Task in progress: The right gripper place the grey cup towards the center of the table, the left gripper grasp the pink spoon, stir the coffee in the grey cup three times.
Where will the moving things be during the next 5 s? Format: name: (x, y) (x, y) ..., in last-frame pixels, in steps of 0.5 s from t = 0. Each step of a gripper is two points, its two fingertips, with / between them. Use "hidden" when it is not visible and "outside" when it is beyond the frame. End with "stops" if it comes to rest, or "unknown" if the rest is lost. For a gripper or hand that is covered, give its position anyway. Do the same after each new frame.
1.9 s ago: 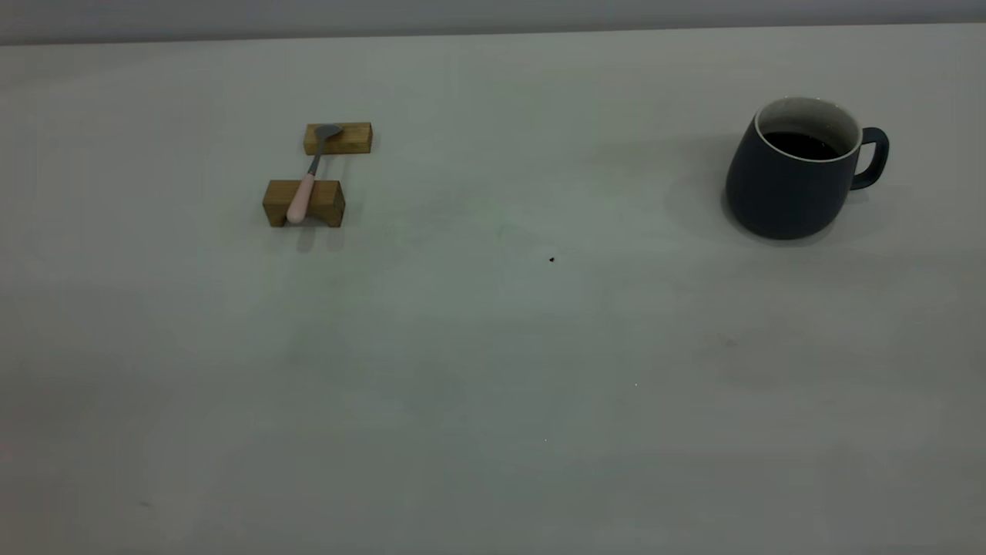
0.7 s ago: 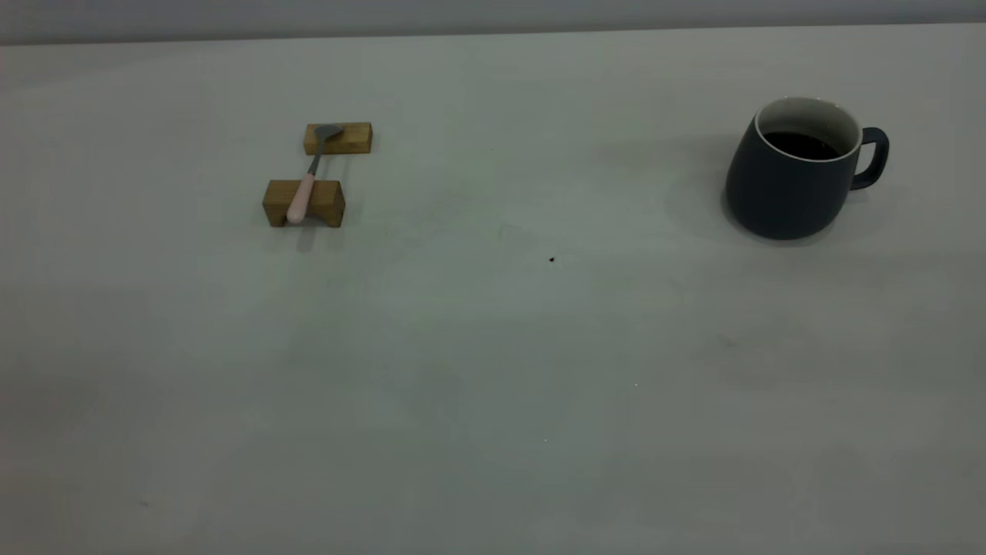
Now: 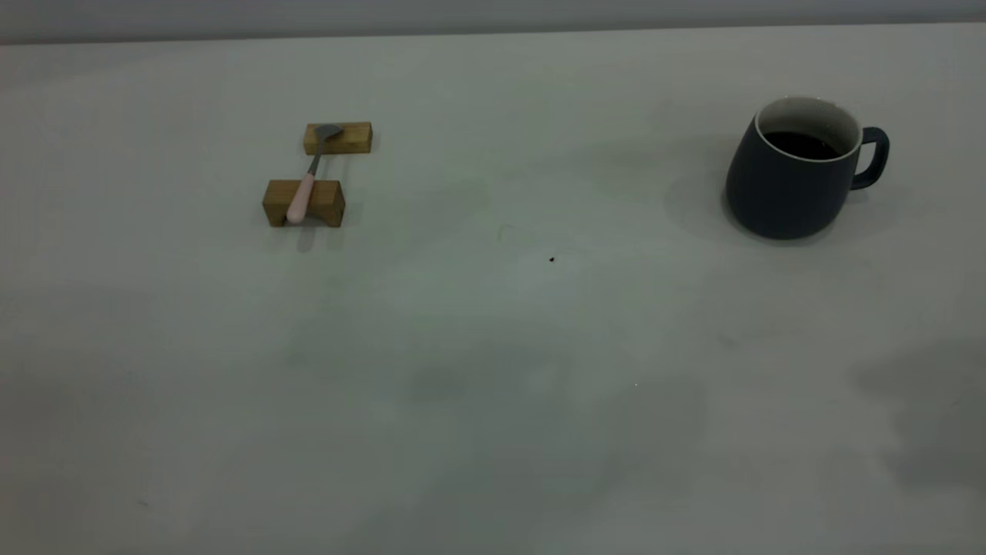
dark grey cup of coffee: (798, 168) (798, 168) (798, 168) (788, 168) (730, 171) (599, 184) (555, 191) stops
robot's right gripper: outside (953, 166)/(980, 106) (905, 181)/(901, 121) (877, 190)/(868, 131) (780, 196)/(773, 140) (632, 205)/(639, 151) (592, 145)/(614, 99) outside outside outside outside

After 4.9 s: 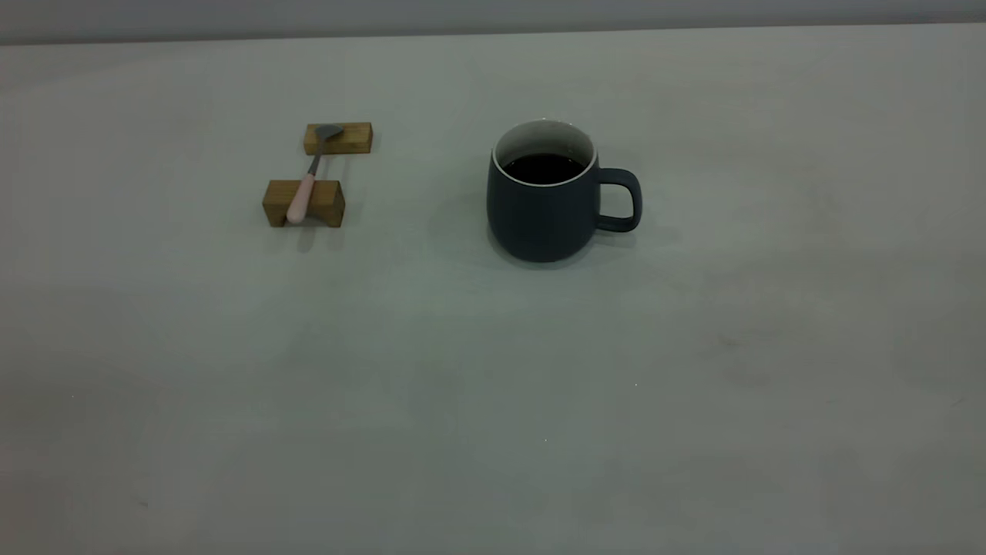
pink-handled spoon: (311, 174) (311, 174) (311, 174) (311, 174) (311, 174) (311, 174) (311, 174) (311, 174) (307, 173) (360, 154) (452, 122)
robot's left gripper: outside outside outside outside outside (69, 32)/(154, 13) (263, 182)/(331, 175) (247, 201)/(313, 199) (271, 222)/(315, 220) (297, 141)/(317, 135) outside

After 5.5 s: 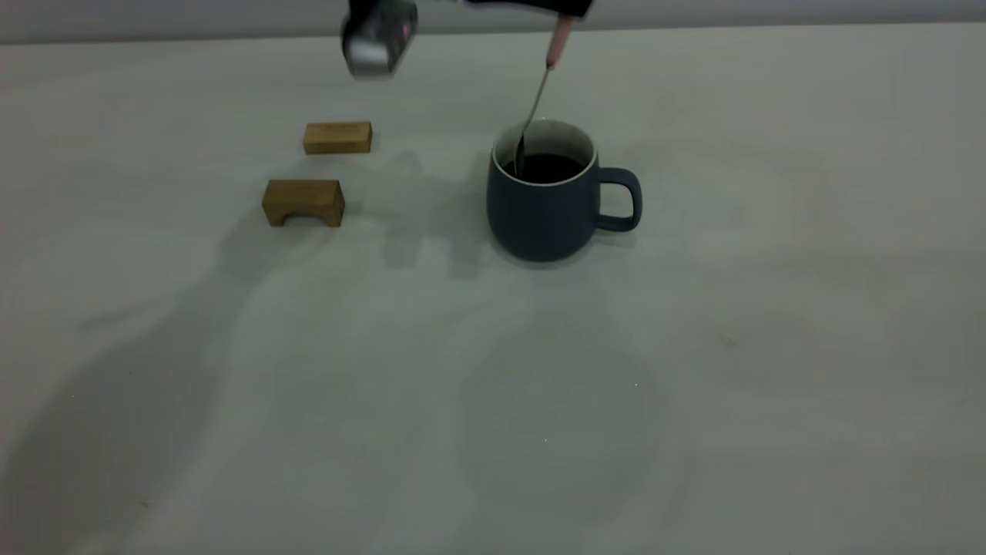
pink-handled spoon: (541, 91) (561, 128) (547, 132) (541, 134) (543, 149) (561, 151) (570, 161) stops
robot's left gripper: (588, 26)/(589, 17) (598, 77)/(596, 67) (587, 83)/(586, 73) (581, 95)/(581, 86) (603, 100)/(603, 91) (599, 110)/(601, 96) (605, 137)/(609, 120) (501, 69)/(538, 27) outside outside outside

